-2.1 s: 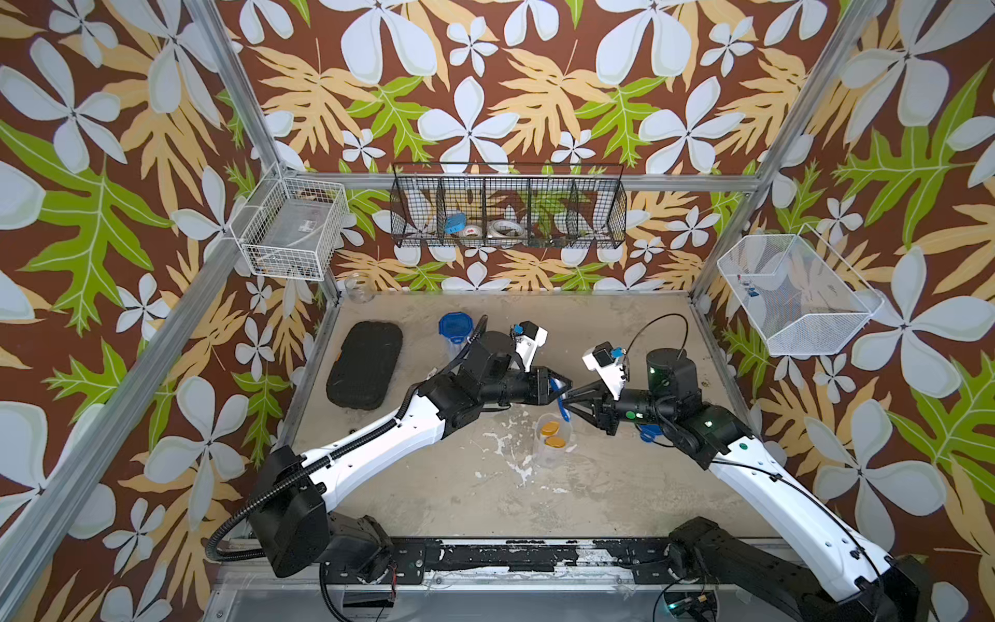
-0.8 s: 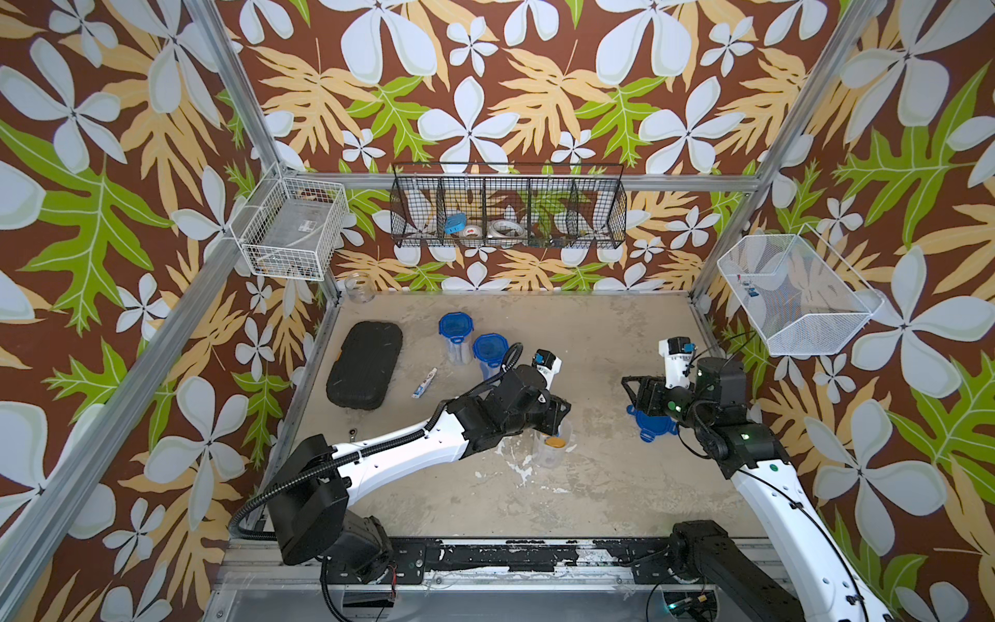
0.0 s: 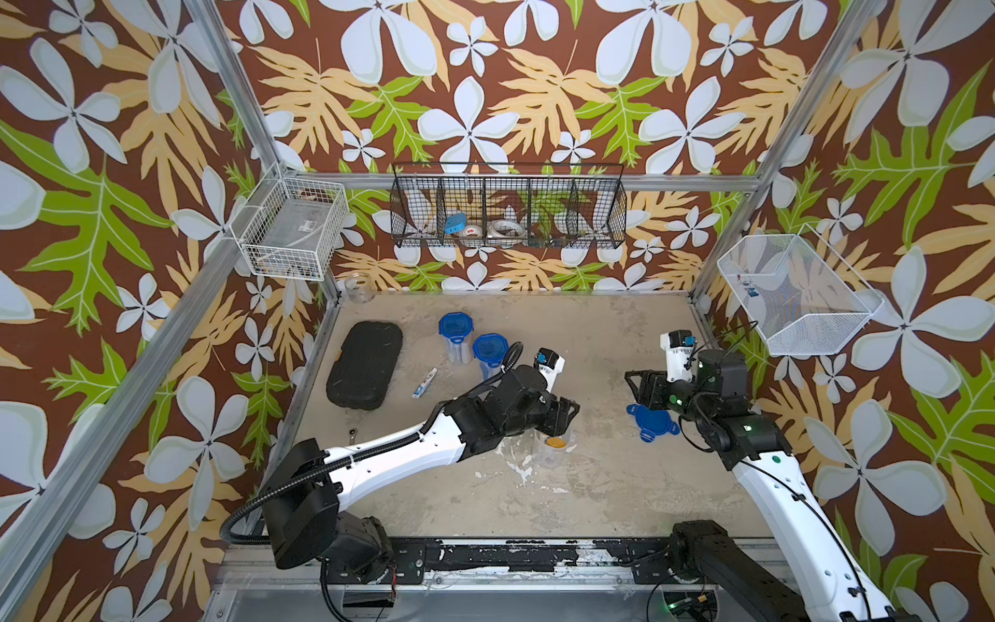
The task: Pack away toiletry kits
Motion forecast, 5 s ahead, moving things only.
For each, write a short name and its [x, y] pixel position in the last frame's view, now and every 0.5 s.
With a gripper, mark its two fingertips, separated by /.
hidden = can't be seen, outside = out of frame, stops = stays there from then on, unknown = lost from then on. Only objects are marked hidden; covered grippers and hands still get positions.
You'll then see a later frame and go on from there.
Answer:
small white toothpaste tube: [424, 383] hidden [424, 383] [424, 383] [428, 384] [463, 399] [508, 421] [526, 426] [542, 424] stops
robot's left gripper: [557, 399]/[578, 408] [439, 379]/[471, 371] [413, 385]/[439, 378] [414, 389]/[432, 386] [421, 397]/[424, 397] [468, 414]/[470, 414] [512, 432]/[514, 433] [525, 431]/[527, 432] [507, 423]/[532, 433] [495, 422]/[522, 430] [489, 423]/[517, 430]
robot's right gripper: [626, 374]/[648, 375] [579, 379]/[608, 366] [565, 395]/[591, 377] [565, 388]/[592, 370] [568, 389]/[596, 372] [547, 407]/[566, 397] [505, 424]/[522, 414] [510, 417]/[515, 415] [534, 399]/[534, 398] [545, 401]/[546, 400] [536, 410]/[537, 409]

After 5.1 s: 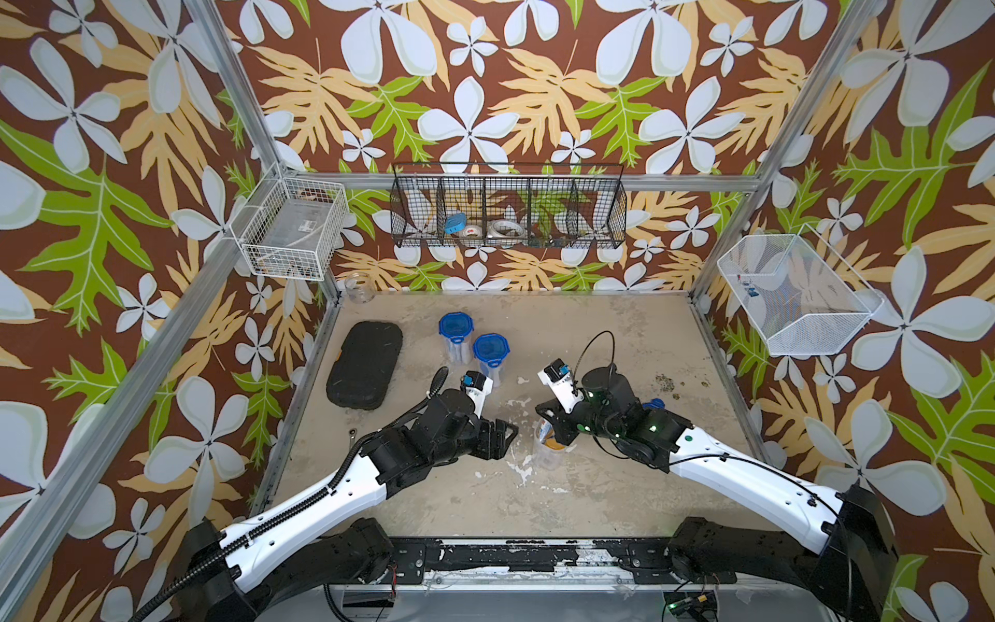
blue clip lid: [653, 420] [653, 420] [653, 420] [653, 420] [653, 420] [653, 420] [650, 421] [648, 418] [627, 406] [587, 404] [557, 423]
robot's left gripper: [489, 423]/[517, 430] [488, 423]/[515, 429] [488, 422]/[515, 428] [490, 417]/[522, 425] [511, 408]/[545, 422] [527, 405]/[558, 422] [534, 405]/[564, 422] [528, 405]/[558, 423] [501, 399]/[533, 408] [482, 399]/[515, 402] [475, 405]/[505, 406]
robot's right gripper: [537, 410]/[538, 409] [540, 408]/[541, 407] [537, 419]/[542, 414] [544, 393]/[572, 376] [650, 390]/[691, 401] [644, 406]/[680, 412] [630, 421]/[665, 421] [629, 424]/[662, 422] [625, 400]/[659, 396] [565, 424]/[594, 405] [547, 430]/[578, 414]

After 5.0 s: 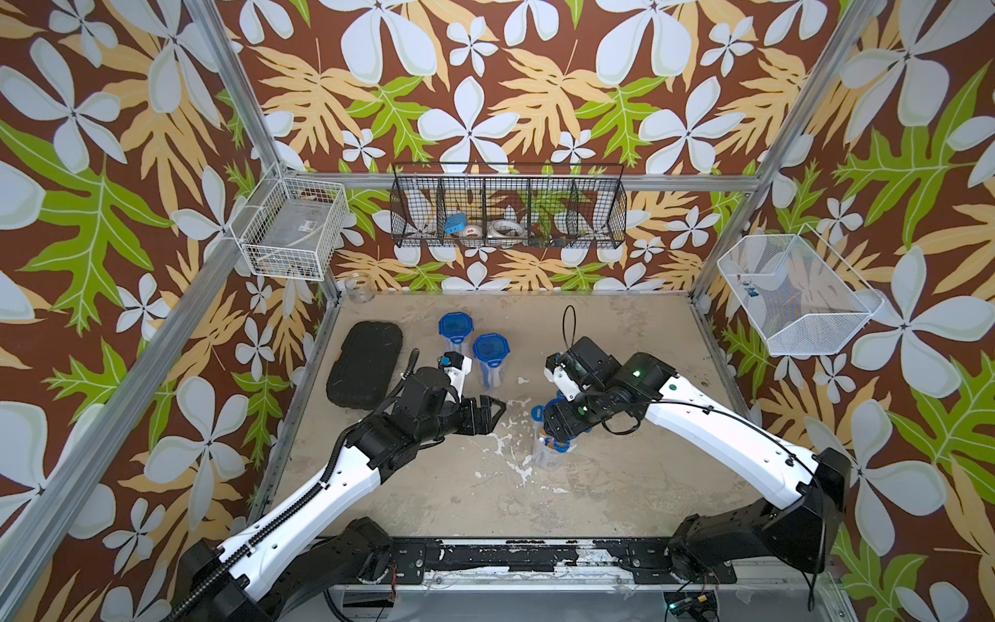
blue clip lid: [557, 423] [569, 432] [579, 426] [589, 424] [585, 426] [572, 432] [566, 439] stops
robot's left gripper: [475, 405]/[505, 406] [502, 424]/[505, 424] [532, 427]/[533, 427] [538, 442]/[539, 442] [542, 451]/[543, 450] [518, 444]/[519, 444] [501, 443]/[502, 443] [499, 442]/[501, 442] [496, 440]/[503, 440] [495, 423]/[509, 423] [522, 418]/[541, 421]
robot's right gripper: [547, 430]/[578, 414] [559, 437]/[592, 425] [569, 429]/[604, 419] [578, 428]/[613, 418] [580, 429]/[615, 418] [563, 438]/[596, 421] [553, 444]/[585, 426] [551, 449]/[583, 430] [548, 450]/[582, 430] [549, 441]/[587, 420] [578, 447]/[606, 440]

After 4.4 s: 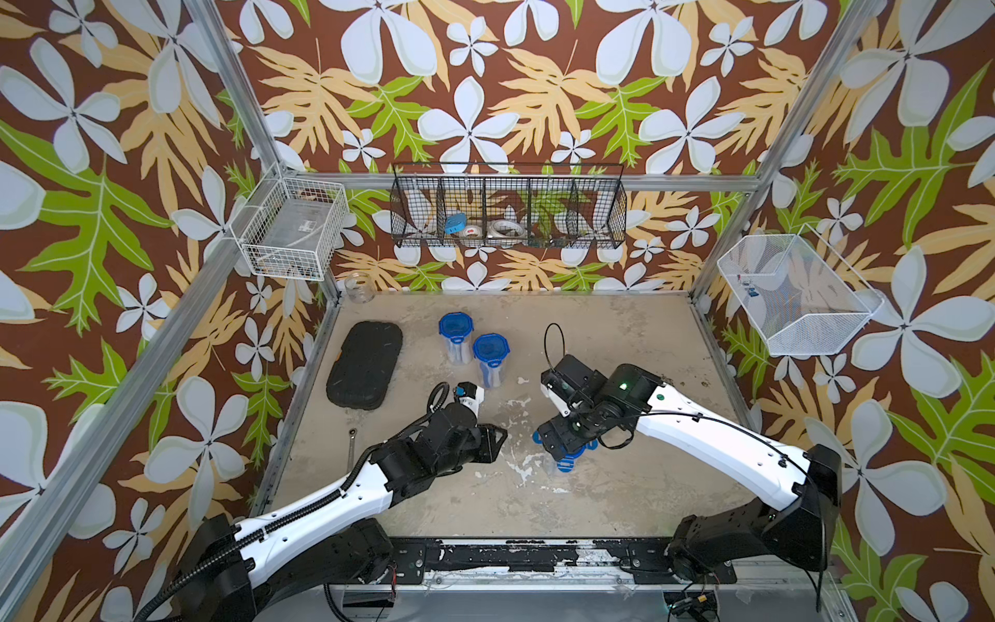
robot's left gripper: [495, 432]/[506, 432] [513, 417]/[532, 419] [531, 428]/[553, 433] [538, 431]/[558, 436] [542, 440]/[560, 445] [545, 449]/[562, 452] [549, 447]/[565, 450] [543, 444]/[566, 447] [535, 416]/[550, 418] [534, 421]/[547, 424] [528, 435]/[543, 439]
robot's right gripper: [547, 446]/[583, 425] [578, 445]/[609, 436] [573, 441]/[596, 438] [573, 444]/[594, 441] [571, 445]/[587, 444] [566, 447]/[581, 445] [571, 445]/[585, 445] [573, 438]/[591, 437] [590, 447]/[610, 445] [588, 455]/[609, 454] [583, 438]/[603, 437]

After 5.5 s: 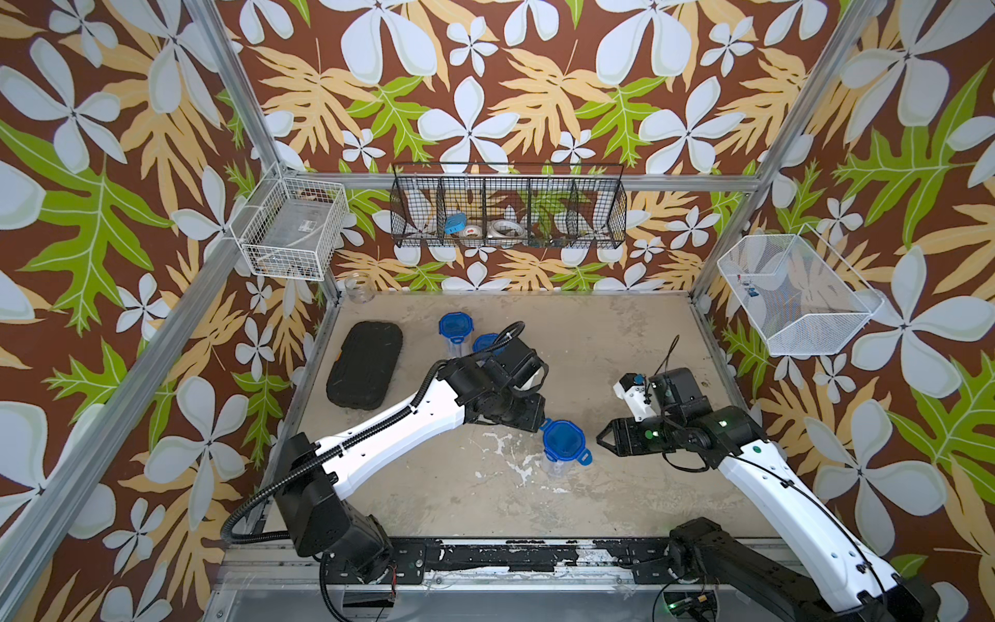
robot's left gripper: [522, 416]/[544, 421] [543, 424]/[563, 430] [545, 430]/[564, 436] [548, 439]/[567, 443] [541, 433]/[565, 437] [493, 416]/[532, 424] [402, 401]/[443, 395] [379, 399]/[421, 393] [369, 362]/[410, 355] [366, 392]/[406, 385] [363, 387]/[403, 378]
robot's right gripper: [598, 440]/[618, 439] [586, 467]/[604, 464] [585, 461]/[601, 460] [582, 455]/[597, 455] [583, 450]/[600, 450] [595, 433]/[633, 430] [644, 383]/[687, 394] [638, 392]/[679, 395] [632, 381]/[671, 381] stops

